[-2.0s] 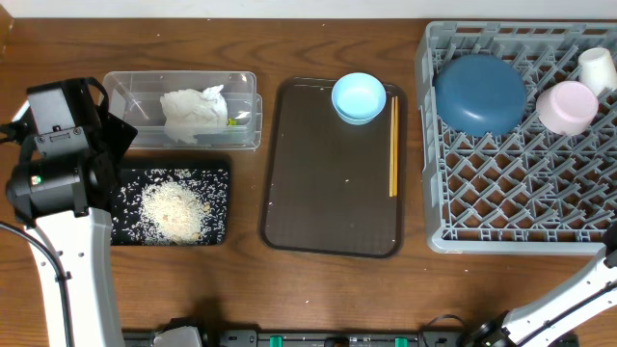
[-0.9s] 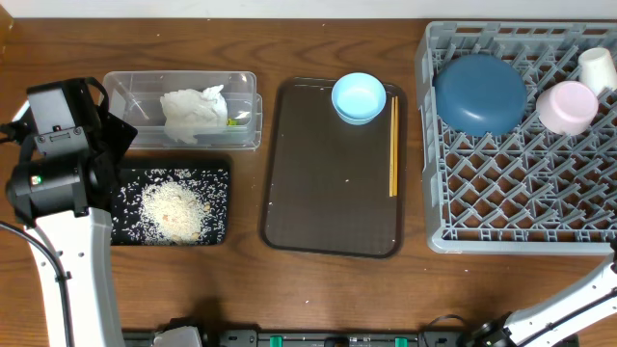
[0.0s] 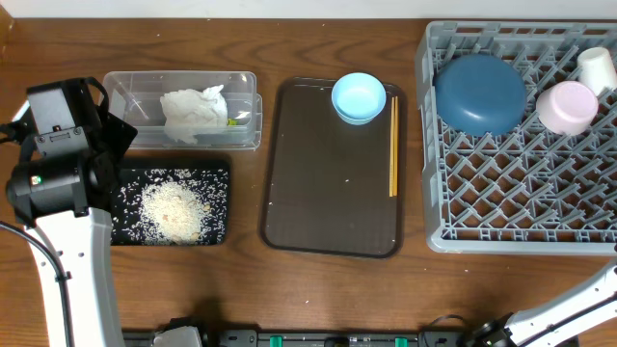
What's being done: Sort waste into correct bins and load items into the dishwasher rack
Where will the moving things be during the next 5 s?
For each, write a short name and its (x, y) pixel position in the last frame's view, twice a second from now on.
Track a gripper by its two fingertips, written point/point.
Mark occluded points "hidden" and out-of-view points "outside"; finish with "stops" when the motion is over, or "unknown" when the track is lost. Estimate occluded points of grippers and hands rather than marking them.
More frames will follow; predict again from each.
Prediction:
robot's right gripper: outside outside outside outside (585, 36)/(585, 36) outside (605, 40)/(605, 40) (603, 56)/(603, 56) outside outside (372, 38)/(413, 29)

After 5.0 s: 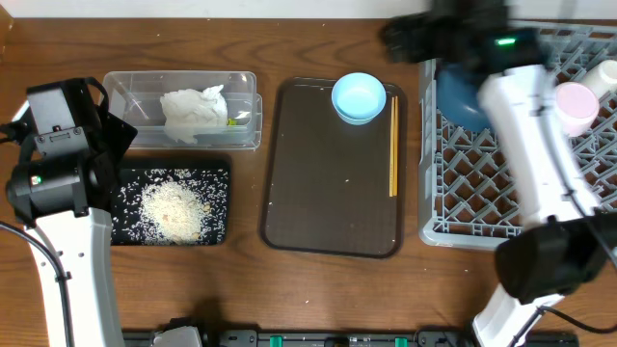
small light blue bowl: (359, 98) hidden hidden hidden (368, 108) (525, 104) (566, 115) (562, 123) (557, 131) (554, 134) (546, 124)
robot's right gripper: (372, 38)/(413, 29) (312, 108)/(339, 91) (323, 119)/(344, 106) (337, 127)/(342, 123) (350, 118)/(350, 118) (504, 93)/(504, 93) (546, 95)/(546, 95) (555, 120)/(555, 120) (553, 124)/(553, 124) (557, 131)/(558, 133) (570, 137)/(570, 140)

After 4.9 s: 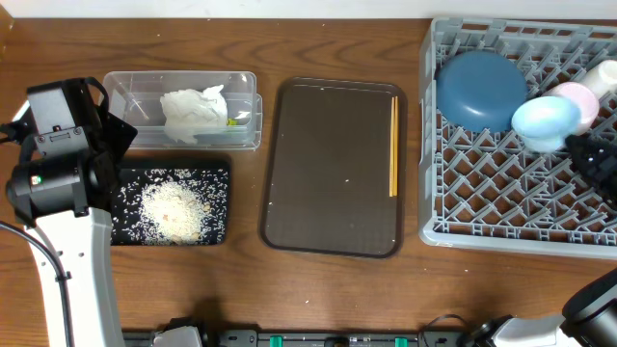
small light blue bowl: (546, 123) (549, 125) (548, 126) (548, 127) (548, 128) (552, 126) (560, 125) (564, 129) (567, 134) (571, 139) (575, 157)
robot's right gripper: (570, 137)/(570, 139) (575, 115)/(587, 127) (520, 119)/(548, 134) (519, 122)/(548, 130) (513, 124)/(531, 127) (525, 116)/(525, 116) (564, 109)/(564, 109) (564, 120)/(564, 120) (565, 125)/(565, 125) (575, 139)/(574, 141) (594, 146)/(601, 164)

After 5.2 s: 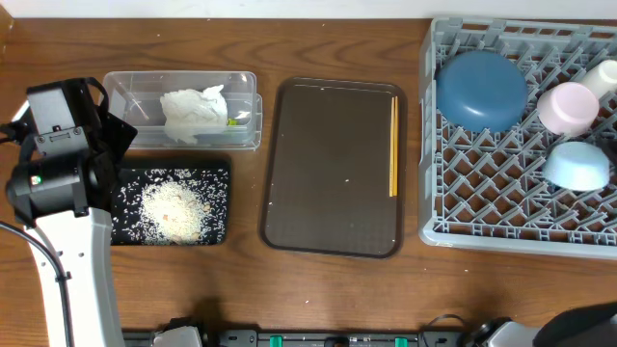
small light blue bowl: (577, 166) (572, 168) (572, 170) (576, 178) stops
robot's right gripper: (607, 142)/outside (614, 122)/outside (580, 163)/(580, 163) (609, 169)/(609, 169) (600, 167)/(600, 167) (604, 172)/(605, 172) (591, 159)/(592, 161) (511, 30)/(545, 32) (373, 91)/(419, 89) (350, 112)/(384, 109) (362, 136)/(395, 137)

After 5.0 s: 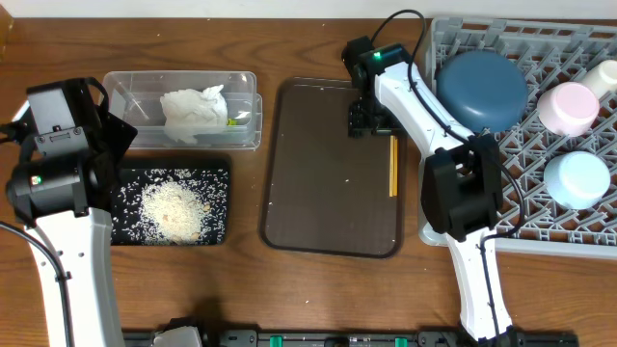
wooden chopstick: (391, 147) (391, 147) (383, 148) (426, 126) (482, 98) (548, 82) (566, 92) (537, 116) (527, 138) stops
robot's right gripper: (362, 136)/(395, 137) (360, 134)/(393, 136) (360, 138)/(391, 140) (373, 141)/(373, 141) (418, 98)/(418, 98) (565, 69)/(565, 69) (567, 79)/(569, 79) (536, 110)/(536, 110) (518, 117)/(530, 122) (443, 88)/(463, 91) (368, 113)/(391, 113)

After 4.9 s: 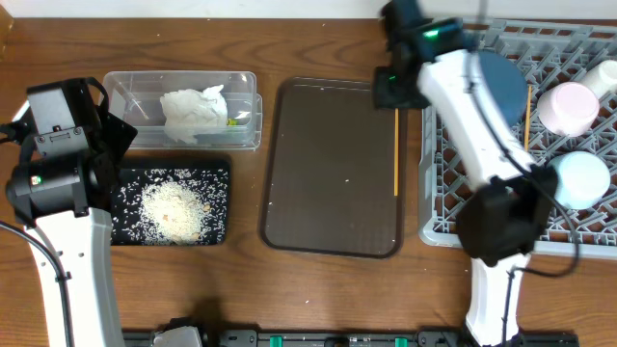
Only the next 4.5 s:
wooden chopstick: (396, 147) (396, 147) (392, 147) (382, 150) (394, 134) (487, 93) (525, 100) (525, 119) stops
robot's right gripper: (378, 105)/(400, 105) (366, 133)/(388, 133) (375, 126)/(398, 126) (375, 134)/(389, 134) (389, 128)/(389, 128) (501, 64)/(501, 64) (530, 85)/(530, 85) (530, 92)/(548, 92) (517, 107)/(535, 111) (481, 118)/(493, 121)

